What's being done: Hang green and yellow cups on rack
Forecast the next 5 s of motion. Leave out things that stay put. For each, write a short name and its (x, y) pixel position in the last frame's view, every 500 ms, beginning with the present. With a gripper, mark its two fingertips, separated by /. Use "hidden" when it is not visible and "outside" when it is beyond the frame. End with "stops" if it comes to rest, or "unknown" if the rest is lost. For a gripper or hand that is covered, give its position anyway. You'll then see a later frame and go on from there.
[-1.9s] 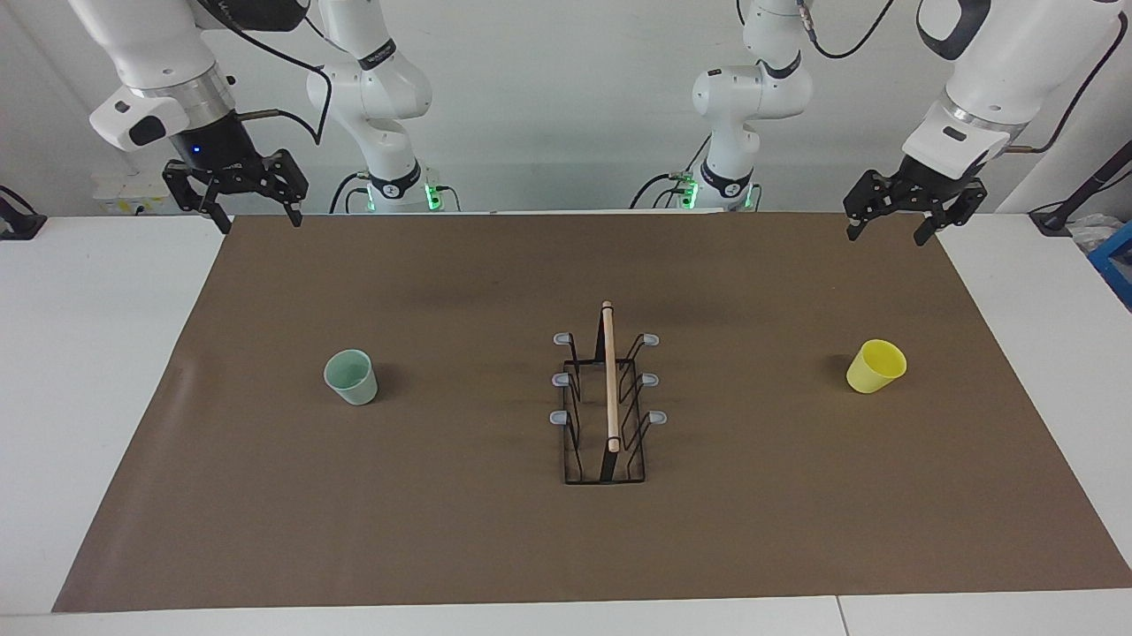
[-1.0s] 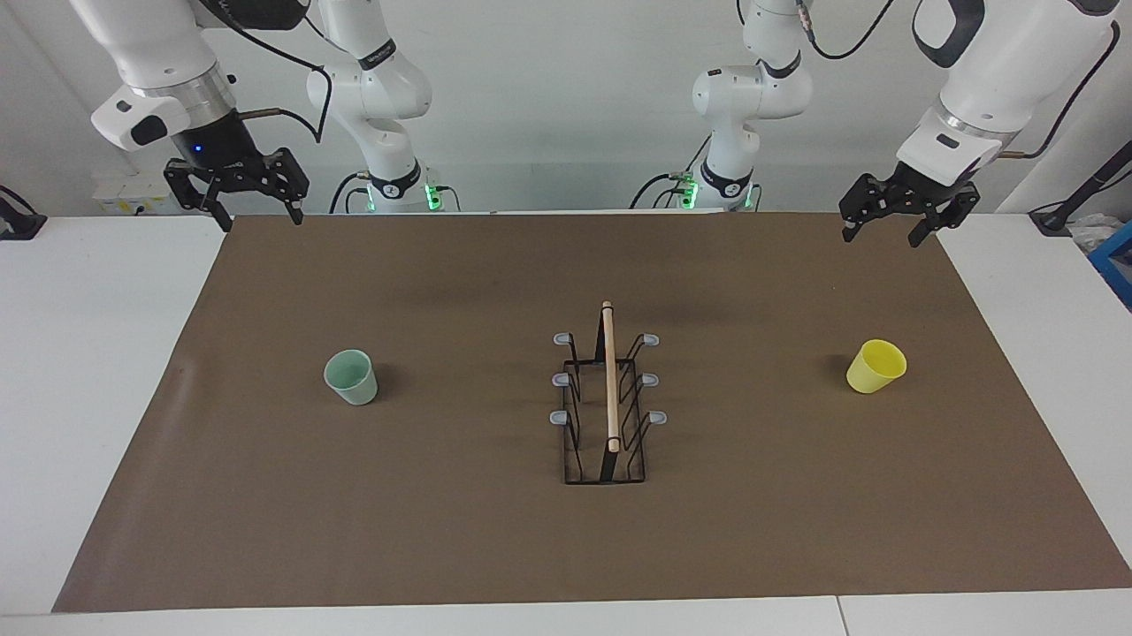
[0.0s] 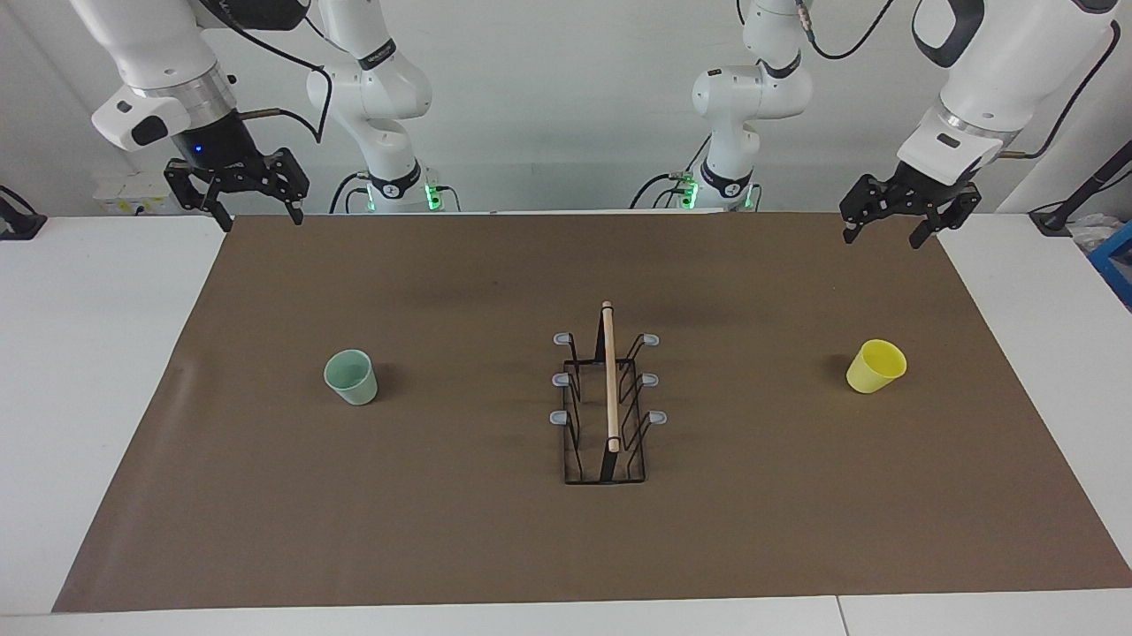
robot's left gripper: (853, 243)/(914, 246) (893, 294)/(952, 292) (921, 332)/(962, 315) (938, 371)/(953, 337) (950, 396)/(945, 353) (958, 397)/(942, 354) (952, 396)/(933, 354) (929, 382)/(905, 343) (921, 388)/(890, 351) (901, 390)/(870, 354) (891, 392)/(861, 355)
robot's right gripper: (231, 227)/(297, 221) (231, 228)/(297, 221) (240, 256)/(304, 250) (256, 302)/(317, 296) (268, 343)/(327, 337) (287, 371)/(344, 364) (307, 399)/(363, 391) (324, 392)/(380, 380) (316, 384)/(371, 368) (335, 369)/(385, 350) (326, 365)/(370, 342)

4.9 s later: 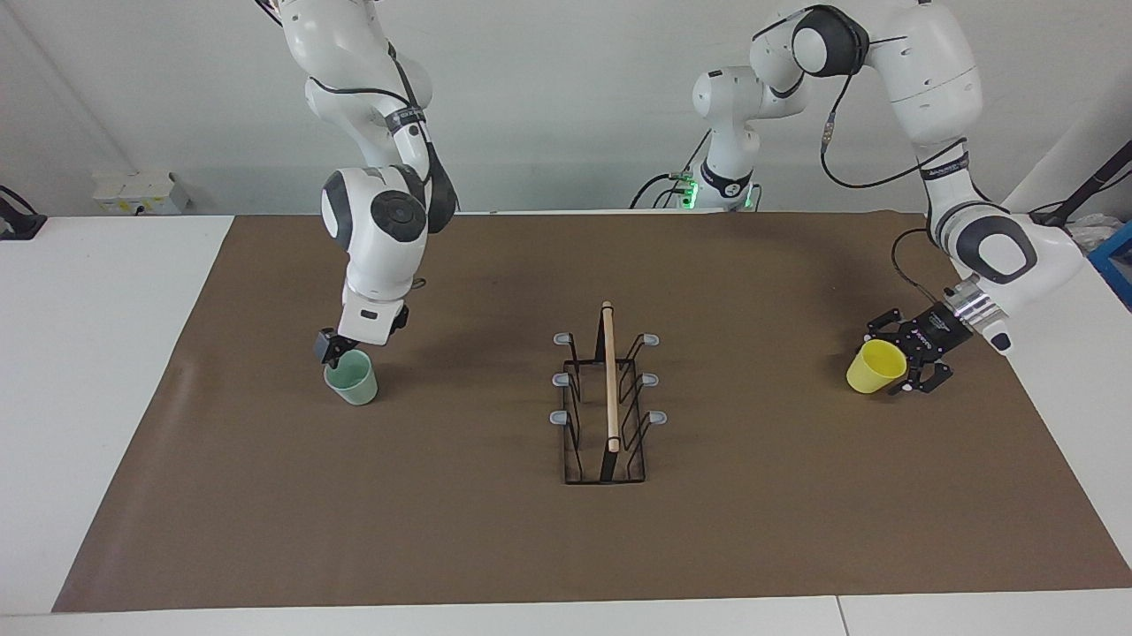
yellow cup: (875, 366) (875, 366) (875, 366) (887, 367) (900, 369) (916, 361) (911, 342) (885, 334) (859, 339) (808, 343) (774, 345)
robot's left gripper: (891, 392)/(861, 355) (884, 393)/(855, 355) (879, 393)/(852, 358) (877, 392)/(856, 367) (908, 400)/(883, 374) (928, 393)/(906, 368) (922, 371)/(904, 345) (905, 366)/(892, 339) (868, 375)/(860, 346) (825, 378)/(821, 349) (789, 372)/(787, 347)
robot's right gripper: (328, 364)/(373, 343) (321, 360)/(362, 335) (313, 367)/(348, 340) (335, 377)/(360, 347) (329, 368)/(353, 337) (319, 380)/(339, 348) (320, 386)/(336, 353) (327, 382)/(343, 348) (329, 388)/(343, 352) (335, 391)/(350, 355) (339, 392)/(353, 356)

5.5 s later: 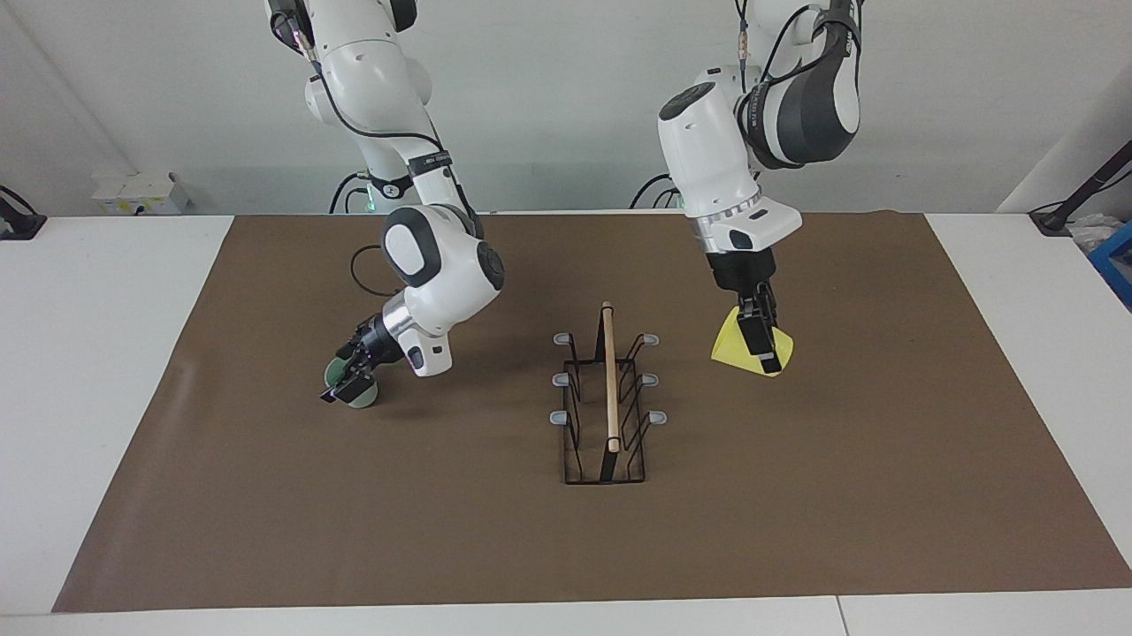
yellow cup: (752, 345) (739, 343) (738, 338) (725, 334) (700, 335) (682, 341) (666, 344) (650, 348) (643, 352) stops
robot's left gripper: (779, 368)/(780, 345) (761, 362)/(768, 341) (758, 351)/(770, 333) (749, 349)/(764, 334) (715, 346)/(734, 333) (687, 349)/(708, 335) (667, 348)/(691, 334) (647, 342)/(677, 327) (640, 331)/(677, 314) (684, 327)/(721, 303) (723, 350)/(763, 323)
robot's right gripper: (326, 397)/(340, 359) (333, 390)/(347, 351) (331, 389)/(347, 351) (310, 388)/(329, 349) (277, 381)/(299, 341) (276, 381)/(298, 341) (276, 381)/(299, 341) (279, 383)/(301, 342) (296, 382)/(317, 342) (323, 380)/(343, 343) (337, 387)/(357, 351)

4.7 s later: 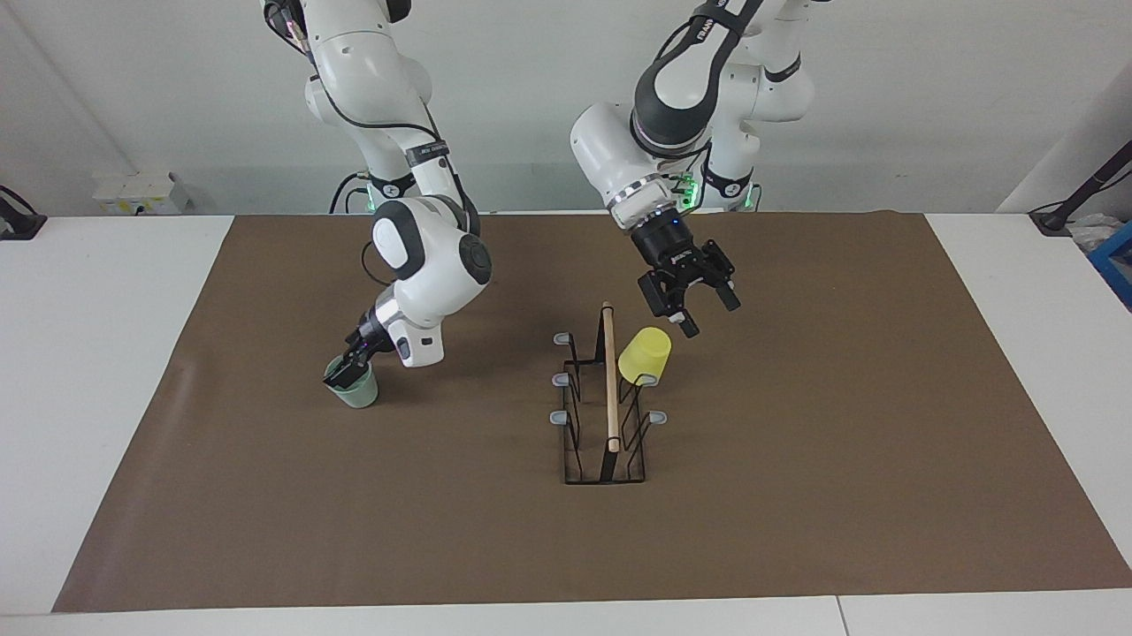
robot's left gripper: (700, 333)/(736, 309) (737, 356)/(780, 329) (773, 363)/(820, 337) (795, 341)/(844, 322) (828, 313)/(883, 307) (850, 294)/(912, 294) (857, 277)/(919, 282) (850, 268)/(910, 276) (868, 265)/(930, 274) (868, 250)/(931, 260) (856, 247)/(918, 257)
robot's right gripper: (329, 382)/(348, 345) (344, 387)/(363, 351) (351, 389)/(368, 353) (351, 381)/(365, 346) (339, 391)/(351, 353) (346, 399)/(357, 361) (353, 405)/(363, 368) (358, 412)/(369, 375) (343, 414)/(352, 377) (333, 416)/(342, 379) (331, 412)/(338, 384)

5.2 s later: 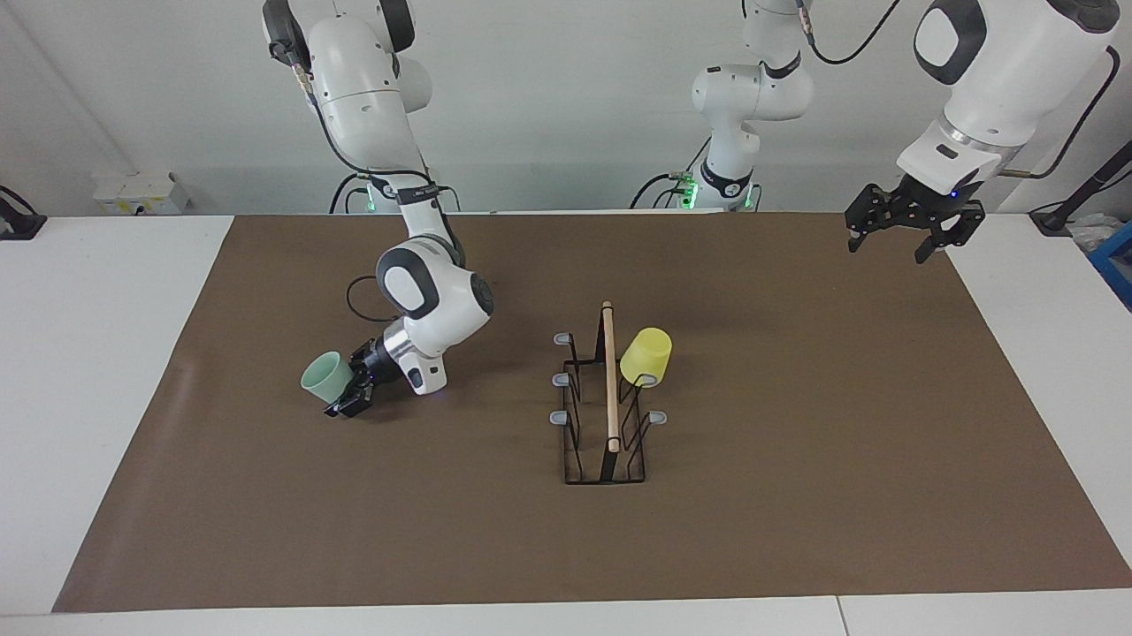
green cup: (329, 378) (314, 372) (312, 359) (332, 353) (368, 354) (396, 350) (432, 345) (488, 338) (526, 331) (544, 328) (548, 330)
robot's right gripper: (329, 413)/(336, 385) (314, 407)/(323, 382) (303, 389)/(320, 363) (334, 386)/(357, 361) (373, 389)/(398, 363) (409, 386)/(435, 359) (445, 383)/(469, 353) (493, 378)/(519, 347) (535, 369)/(560, 339) (555, 361)/(580, 333) (553, 367)/(578, 339)

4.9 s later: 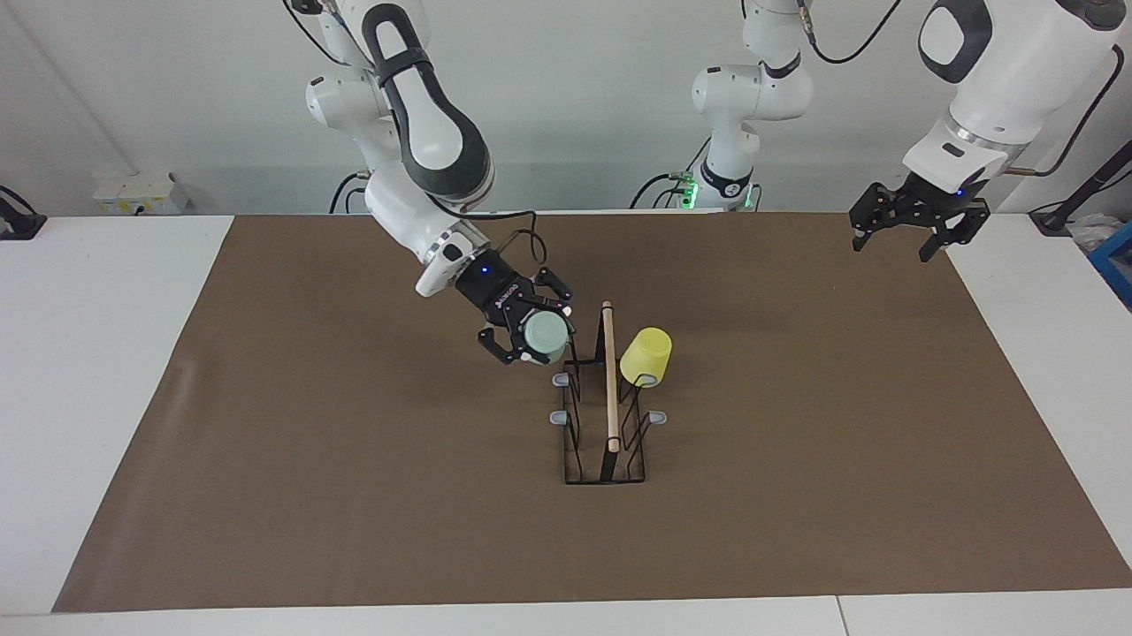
green cup: (543, 330) (560, 330) (578, 322) (570, 329) (570, 333) (568, 342) (563, 356) stops
robot's right gripper: (552, 365)/(577, 337) (580, 355)/(603, 327) (581, 354)/(604, 327) (577, 359)/(600, 333) (579, 362)/(601, 336) (573, 366)/(601, 334) (563, 369)/(600, 329) (552, 370)/(591, 332) (542, 370)/(583, 333) (519, 380)/(560, 344) (492, 393)/(531, 359)

